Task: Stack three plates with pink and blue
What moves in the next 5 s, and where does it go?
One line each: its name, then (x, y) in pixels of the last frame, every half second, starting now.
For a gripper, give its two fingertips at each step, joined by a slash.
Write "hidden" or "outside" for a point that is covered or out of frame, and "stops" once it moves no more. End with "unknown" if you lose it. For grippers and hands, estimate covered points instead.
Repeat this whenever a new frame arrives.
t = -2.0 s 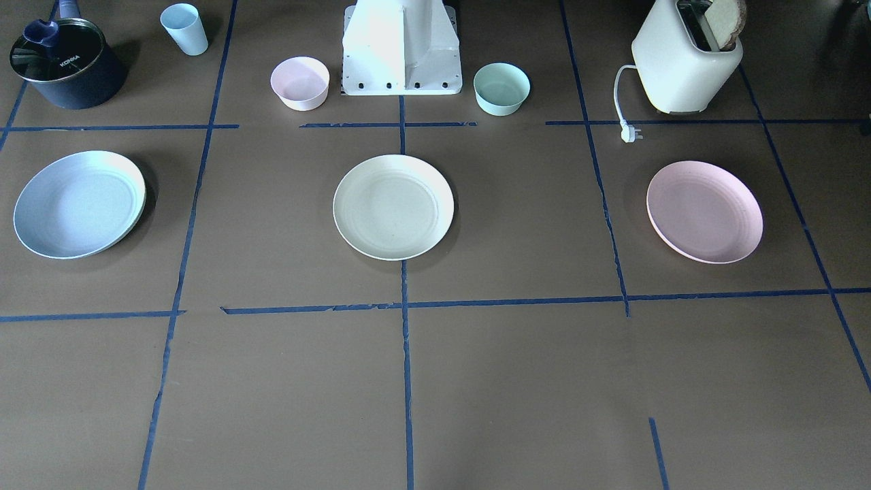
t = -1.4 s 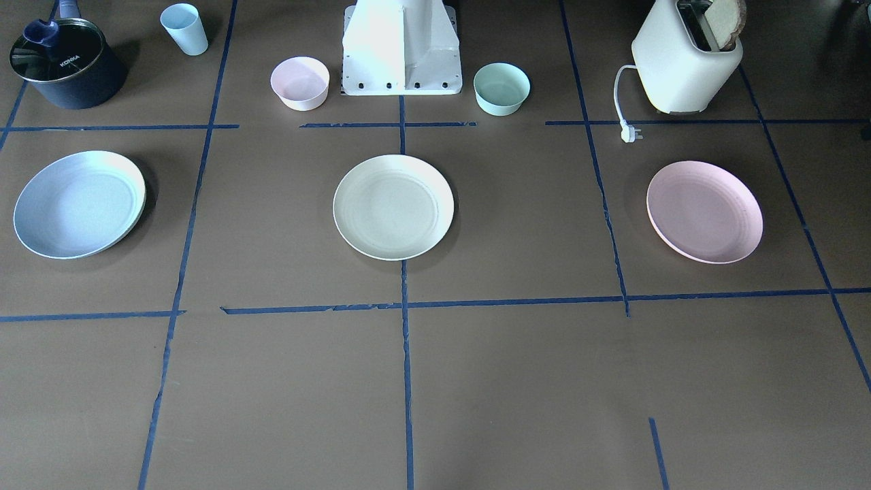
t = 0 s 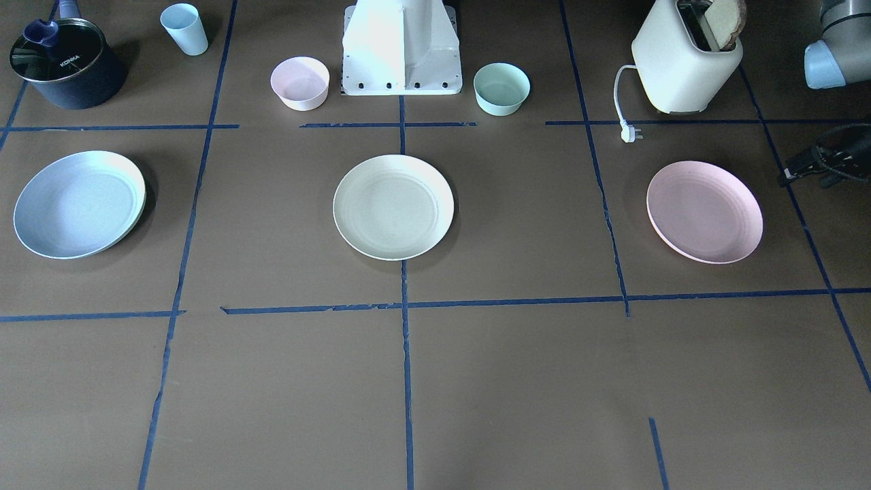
pink plate: (704, 212) (704, 212) (704, 212) (640, 207) (553, 201) (466, 194) (419, 194) (394, 197) (393, 203) stops
robot's left gripper: (817, 187)/(778, 185) (790, 209)/(753, 206) (774, 210)/(740, 207) (760, 212)/(736, 210) (728, 217)/(727, 217) (562, 208)/(561, 207) (453, 190)/(452, 190) (448, 189)/(444, 188) (495, 184)/(459, 176) (551, 180)/(511, 169) (554, 179)/(514, 168)
robot's right gripper: outside outside outside outside outside outside outside outside outside (50, 215)/(8, 224) (43, 205)/(7, 211)

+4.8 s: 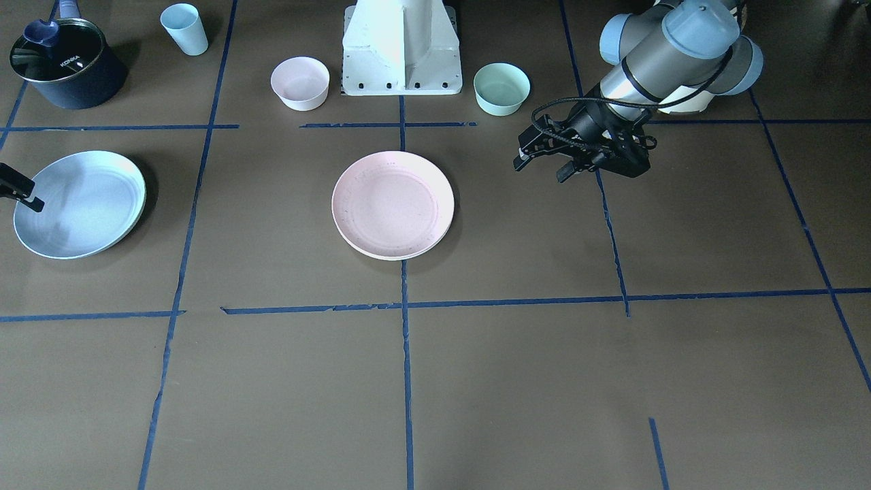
light blue plate: (80, 204) (80, 204) (157, 197) (245, 188) (333, 179) (369, 181) (388, 185) (390, 190) (391, 195) stops
robot's left gripper: (554, 179)/(514, 168) (555, 179)/(515, 168) (557, 177)/(518, 165) (576, 163)/(537, 150) (578, 163)/(539, 150) (576, 164)/(537, 151) (576, 165)/(537, 152) (576, 166)/(537, 153) (576, 167)/(538, 155) (601, 178)/(562, 164) (734, 202)/(689, 187)
robot's right gripper: (45, 207)/(6, 214) (40, 207)/(19, 211) (39, 210)/(37, 211) (115, 209)/(114, 209) (268, 188)/(266, 189) (332, 181)/(330, 182) (332, 185)/(330, 186) (333, 187)/(331, 187) (339, 191)/(329, 191) (307, 199)/(269, 198) (145, 219)/(98, 225)

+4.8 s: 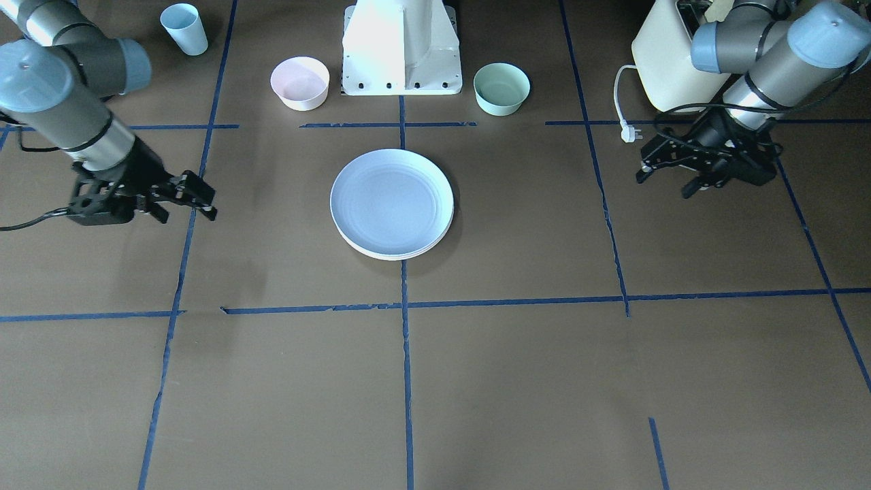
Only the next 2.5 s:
robot's left gripper: (676, 195)/(634, 181) (824, 198)/(773, 182) outside/(866, 148) outside stops
robot's right gripper: (216, 216)/(173, 218) (32, 210)/outside outside outside outside outside

